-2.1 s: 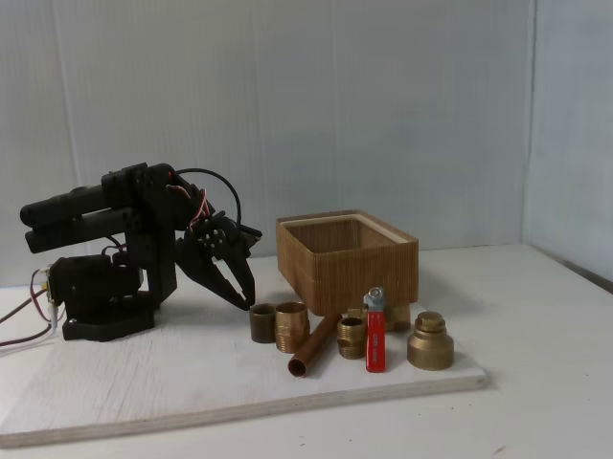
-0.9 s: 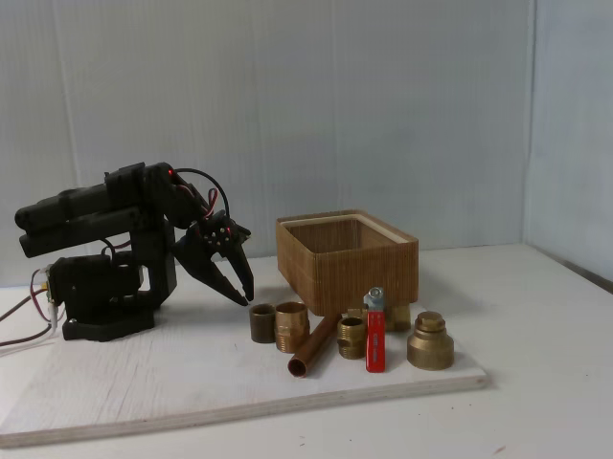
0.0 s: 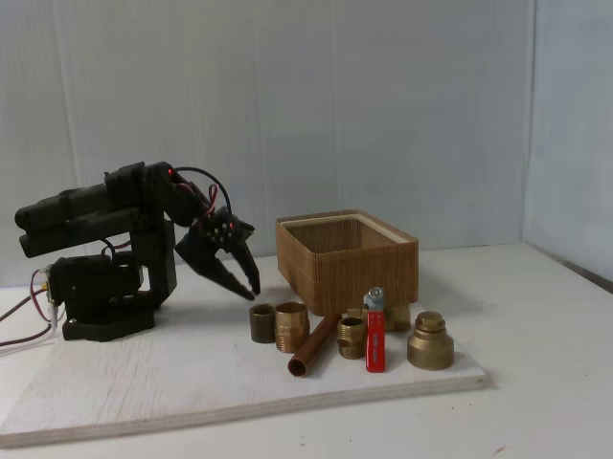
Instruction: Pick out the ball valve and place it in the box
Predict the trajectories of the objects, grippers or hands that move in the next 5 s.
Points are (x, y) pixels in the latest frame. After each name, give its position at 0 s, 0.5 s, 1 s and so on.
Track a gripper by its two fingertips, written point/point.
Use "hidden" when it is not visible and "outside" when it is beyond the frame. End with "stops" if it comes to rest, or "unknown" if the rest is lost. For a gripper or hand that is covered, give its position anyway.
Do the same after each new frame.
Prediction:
gripper: (258, 298)/(258, 298) (272, 240)/(272, 240) (270, 189)/(270, 189) (255, 119)/(255, 119) (294, 65)/(294, 65) (345, 130)/(345, 130) (370, 183)/(370, 183) (371, 219)/(371, 219) (371, 243)/(377, 237) (358, 260)/(366, 250) (351, 268)/(358, 258)

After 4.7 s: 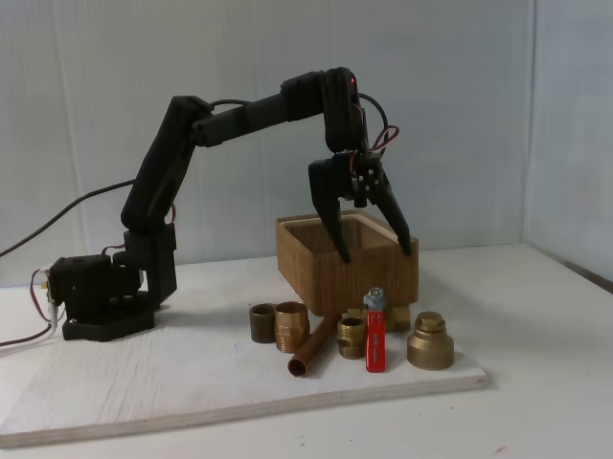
brass ball valve with red handle: (376, 324) (376, 324) (375, 324) (374, 324) (374, 324) (374, 322) (374, 305) (401, 257) (429, 209) (429, 152) (395, 140)
gripper: (352, 266)/(360, 256) (346, 283)/(353, 271) (350, 297)/(353, 290) (356, 298)/(359, 291) (362, 314)/(365, 307) (361, 314)/(363, 309) (363, 300)/(365, 296) (372, 289)/(374, 285) (412, 229)/(412, 226) (423, 155)/(424, 153) (388, 132)/(388, 130)

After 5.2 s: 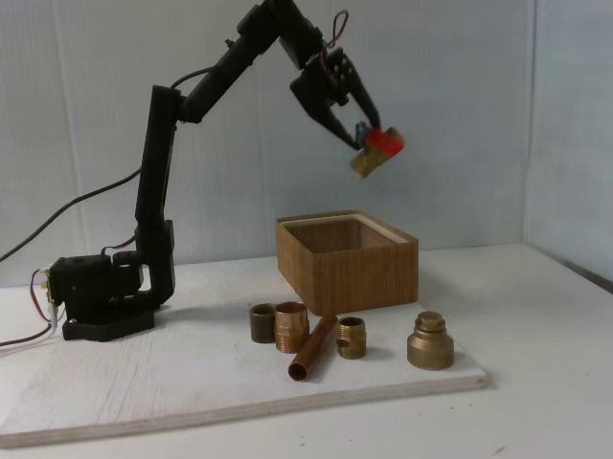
brass ball valve with red handle: (376, 149) (343, 195) (330, 203) (332, 227) (334, 243) (336, 253) (338, 264) stops
gripper: (369, 145)/(369, 143) (336, 190)/(336, 188) (327, 199)/(328, 197) (323, 219)/(324, 217) (332, 242)/(333, 240) (331, 247)/(332, 245) (332, 246)/(332, 243) (329, 222)/(329, 220) (333, 166)/(333, 162) (297, 154)/(298, 150) (272, 181)/(272, 177)

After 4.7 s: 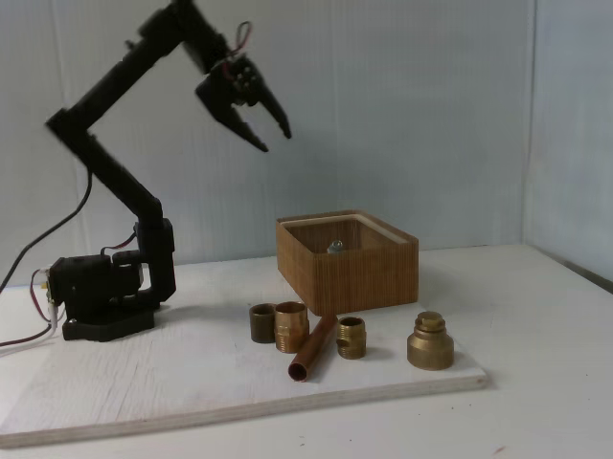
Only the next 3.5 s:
gripper: (278, 153)/(279, 149) (268, 195)/(268, 190) (265, 237)/(264, 232) (263, 270)/(263, 265) (254, 298)/(255, 292) (263, 293)/(265, 287) (254, 300)/(256, 293) (254, 300)/(256, 293)

